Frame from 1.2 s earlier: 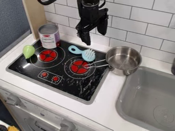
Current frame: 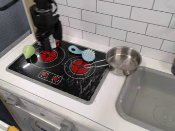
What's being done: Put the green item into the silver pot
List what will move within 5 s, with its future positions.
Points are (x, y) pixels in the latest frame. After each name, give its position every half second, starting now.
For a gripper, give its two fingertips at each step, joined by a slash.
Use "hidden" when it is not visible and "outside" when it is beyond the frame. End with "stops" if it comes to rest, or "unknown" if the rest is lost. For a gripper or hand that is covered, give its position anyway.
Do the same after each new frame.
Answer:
green toy pear: (29, 51) (29, 51) (29, 51) (28, 51) (28, 51) (29, 52) (40, 41) (73, 36) (105, 45) (118, 52) (120, 58)
black robot gripper: (49, 51)/(59, 40) (35, 52)/(43, 39) (32, 55)/(39, 42) (27, 57)/(33, 46) (26, 58)/(31, 48) (26, 59)/(30, 49) (36, 49)/(42, 39) (68, 43)/(77, 34) (99, 52)/(110, 43) (111, 58)/(123, 51) (113, 63)/(125, 56)

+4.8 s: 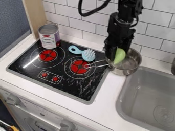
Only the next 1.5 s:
green toy pear: (119, 55) (122, 62) (124, 62) (121, 65)
black robot gripper: (112, 61)/(124, 54) (114, 67)/(127, 59) (116, 66)/(129, 58) (116, 67)/(130, 60)

